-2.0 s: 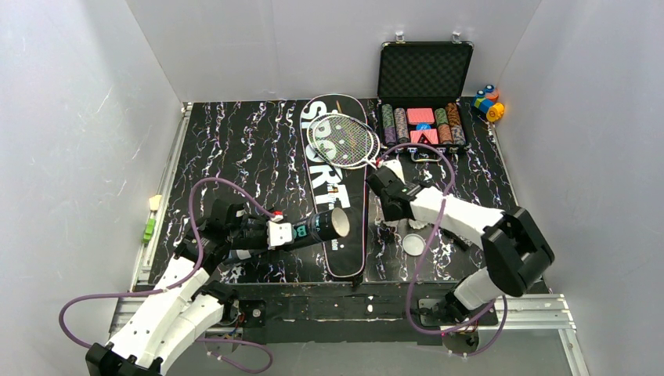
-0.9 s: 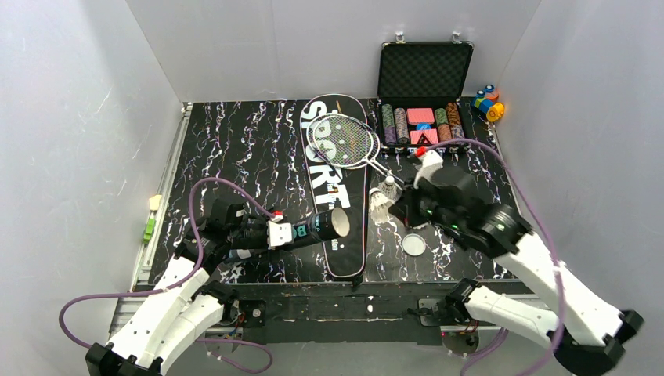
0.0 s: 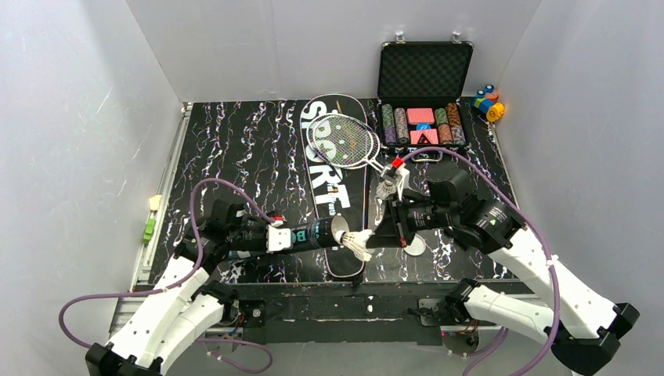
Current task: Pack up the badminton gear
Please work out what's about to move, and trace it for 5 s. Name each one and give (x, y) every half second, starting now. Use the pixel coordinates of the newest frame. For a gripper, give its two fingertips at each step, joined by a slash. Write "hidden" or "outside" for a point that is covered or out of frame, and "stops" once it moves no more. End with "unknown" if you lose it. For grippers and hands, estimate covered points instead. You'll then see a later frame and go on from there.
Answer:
white shuttlecock: (356, 244) (347, 242) (339, 239) (337, 231) hidden hidden hidden hidden hidden hidden hidden
white shuttlecock: hidden (417, 219) (417, 219) (417, 219) hidden (417, 219) (417, 219) (417, 217) (417, 215) (420, 213) (395, 204)
right gripper: (365, 242)/(366, 247) (357, 239)/(359, 243) (348, 240)/(350, 244) (344, 233)/(346, 238) (334, 223)/(337, 228) (348, 210)/(351, 214) (393, 212)/(405, 227) (409, 208)/(421, 227) (414, 211)/(422, 223) (420, 209)/(426, 219) (399, 206)/(402, 211)

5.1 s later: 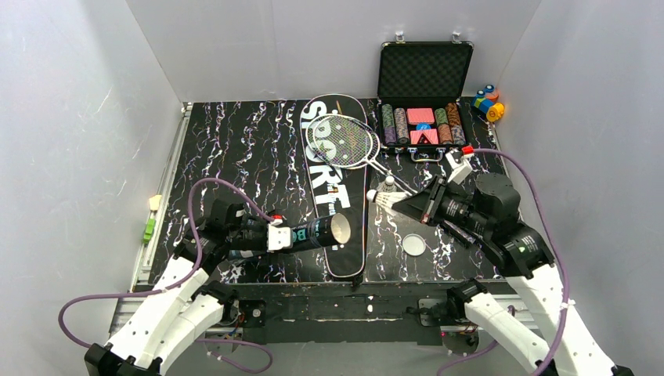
white shuttlecock: (387, 200) (371, 222) (352, 227) (342, 228) (340, 228) (337, 225) hidden hidden hidden hidden hidden
right gripper: (392, 205)/(394, 209) (377, 224)/(378, 229) (356, 229)/(357, 233) (347, 227)/(349, 231) (352, 227)/(354, 232) (340, 225)/(343, 229) (345, 208)/(347, 213) (372, 181)/(377, 184) (382, 181)/(395, 182) stops

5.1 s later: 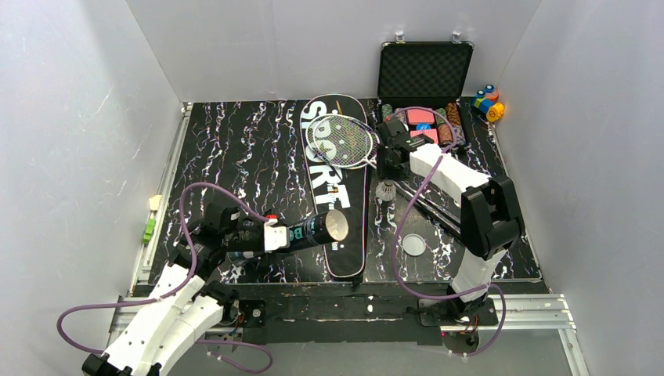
white shuttlecock: (387, 189) (381, 192) (359, 204) (351, 214) (369, 204) (383, 196) (382, 193) (377, 190) (378, 191) (380, 192) (382, 195)
right gripper: (384, 182)/(391, 182) (381, 186)/(387, 186) (363, 196)/(367, 200) (355, 203)/(359, 209) (368, 200)/(375, 203) (380, 190)/(394, 195) (385, 176)/(402, 180) (382, 169)/(398, 172) (379, 173)/(395, 174) (378, 177)/(392, 178) (381, 184)/(393, 184)

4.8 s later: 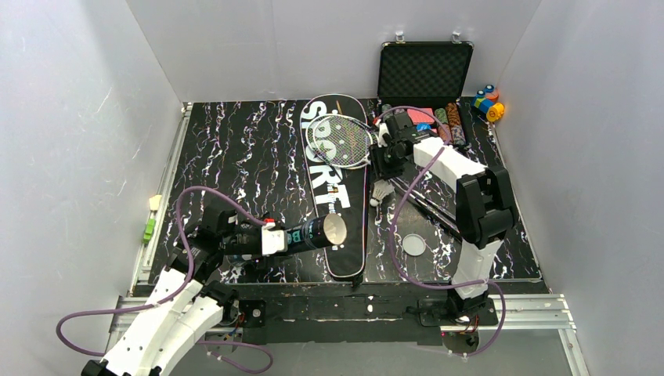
white shuttlecock: (381, 192) (384, 198) (386, 189) (368, 188) (356, 201) hidden hidden hidden hidden hidden hidden
right gripper: (377, 180)/(391, 180) (387, 189)/(394, 190) (389, 182)/(395, 183) (370, 189)/(372, 193) (356, 201)/(358, 205) (339, 213)/(341, 218) (332, 217)/(334, 222) (331, 216)/(334, 221) (331, 214)/(333, 220) (344, 200)/(347, 205) (376, 217)/(389, 222)

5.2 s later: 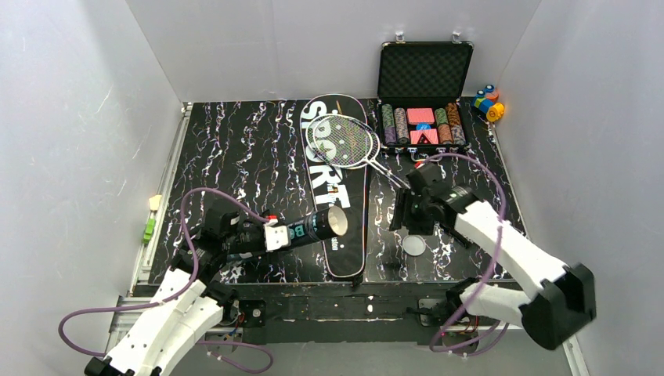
round translucent tube lid: (414, 244) (414, 245) (414, 246) (398, 228) (369, 215) (350, 223) (342, 226) stops
right gripper: (390, 228)/(408, 234) (398, 238)/(409, 241) (402, 244)/(409, 246) (389, 227)/(392, 230) (363, 216)/(364, 220) (345, 224)/(346, 228) (338, 226)/(339, 231) (337, 227)/(338, 232) (336, 228)/(337, 232) stops

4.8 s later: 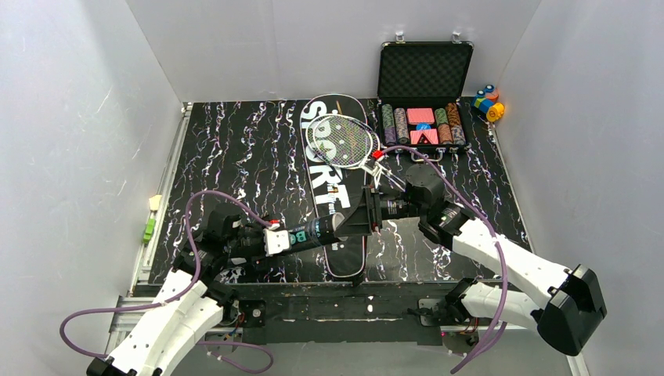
black shuttlecock tube: (286, 240) (287, 240) (287, 239) (287, 238) (287, 238) (286, 237) (287, 235) (289, 235) (280, 224) (270, 213) (239, 189)
round translucent tube lid: (339, 226) (339, 228) (339, 227) (339, 225) (339, 222) (338, 219) (340, 217) (343, 217) (332, 199) (319, 180) (274, 134)
left gripper: (297, 227)/(302, 249) (297, 227)/(302, 249) (297, 226)/(302, 248) (297, 225)/(303, 247) (297, 224)/(303, 245) (296, 221)/(304, 243) (296, 219)/(303, 241) (296, 220)/(303, 242) (291, 204)/(301, 225) (286, 188)/(298, 206) (249, 151)/(265, 162)
right gripper: (333, 232)/(334, 236) (331, 223)/(332, 227) (332, 224)/(333, 228) (335, 228)/(336, 232) (336, 229)/(337, 233) (334, 223)/(335, 227) (338, 215)/(339, 219) (344, 213)/(345, 217) (354, 200)/(356, 204) (363, 186)/(366, 190) (375, 187)/(378, 191)

